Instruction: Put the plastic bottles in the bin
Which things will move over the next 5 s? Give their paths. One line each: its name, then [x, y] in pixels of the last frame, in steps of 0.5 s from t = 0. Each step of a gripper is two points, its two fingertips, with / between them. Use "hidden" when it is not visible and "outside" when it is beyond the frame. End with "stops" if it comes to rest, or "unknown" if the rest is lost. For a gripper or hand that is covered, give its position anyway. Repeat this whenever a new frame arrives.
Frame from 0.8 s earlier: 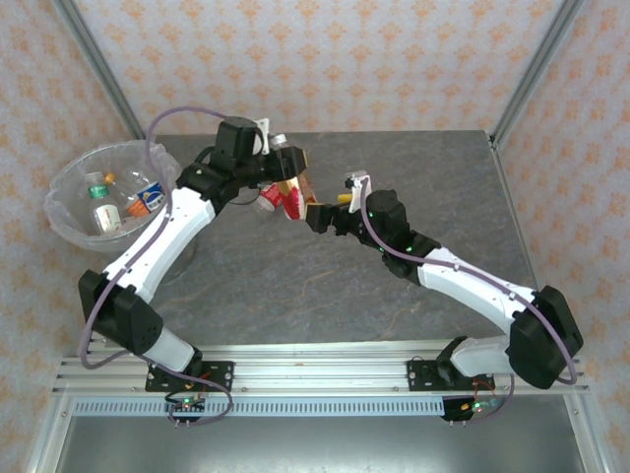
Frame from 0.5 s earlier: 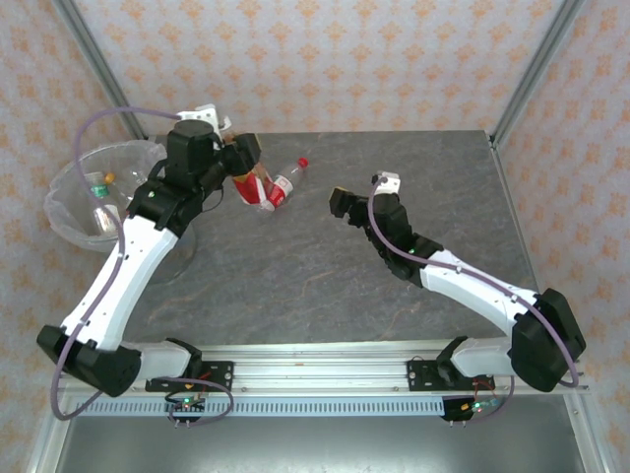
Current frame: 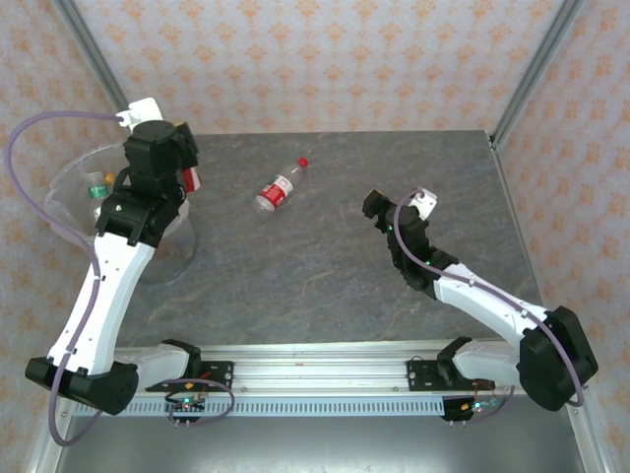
gold and red labelled bottle: [178, 154] hidden [129, 198] stops
robot's left gripper: [145, 138]/[174, 128] [75, 148]/[102, 131] [105, 170]/[129, 152] [114, 174]/[147, 147] [148, 158]/[184, 138] [215, 155]/[251, 150] [266, 154]/[303, 158] [258, 171]/[290, 177] [266, 185]/[294, 191] [272, 191]/[292, 197] [273, 191]/[290, 195]
robot's right gripper: [378, 193]/[407, 210] [384, 193]/[411, 212] [383, 194]/[410, 212] [371, 194]/[399, 211] [361, 193]/[389, 209] [351, 188]/[377, 205] [369, 197]/[395, 216] [384, 203]/[410, 222] [385, 205]/[413, 225] stops

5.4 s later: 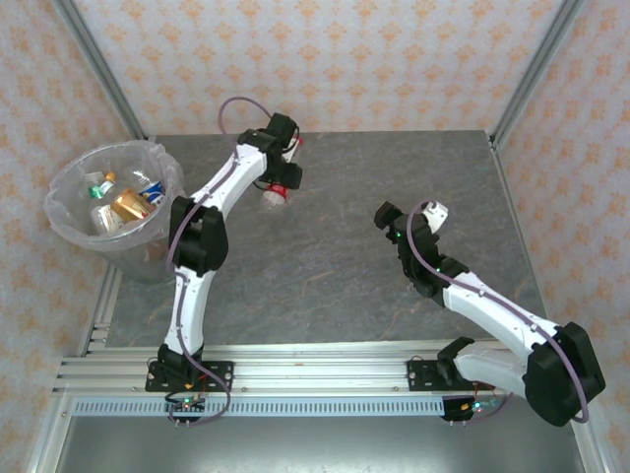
gold and red labelled bottle: [126, 201] [126, 201] [126, 201] [126, 201] [126, 201] [126, 202] [126, 203] [126, 204] [116, 207] [108, 209] [108, 209]
clear bottle with red cap and red label: [282, 174] [256, 148] [184, 139] [122, 155] [119, 170] [124, 175] [124, 176] [124, 177] [116, 179] [109, 180] [109, 180]
translucent bin with plastic liner: [121, 210] [121, 210] [121, 210] [121, 210] [121, 210] [121, 210] [121, 210] [121, 210] [113, 210] [105, 212] [105, 212]
clear bottle with green neck band: [104, 211] [104, 211] [104, 211] hidden hidden hidden hidden [104, 211] [97, 212] [91, 212] [91, 212]
robot's left gripper: [275, 179]/[292, 183] [253, 151]/[274, 153] [180, 141]/[207, 138] [104, 168]/[126, 151] [102, 192]/[127, 159] [102, 186]/[129, 151] [171, 167]/[209, 157] [209, 198]/[243, 199] [203, 218]/[236, 218] [189, 223]/[223, 220] [189, 221]/[224, 218]
robot's right gripper: [390, 206]/[418, 225] [383, 206]/[411, 224] [382, 204]/[409, 223] [382, 204]/[408, 224] [381, 206]/[409, 224] [380, 206]/[409, 224] [396, 194]/[428, 211] [449, 208]/[481, 229] [448, 220]/[481, 236] [435, 217]/[469, 227] [429, 216]/[462, 226]

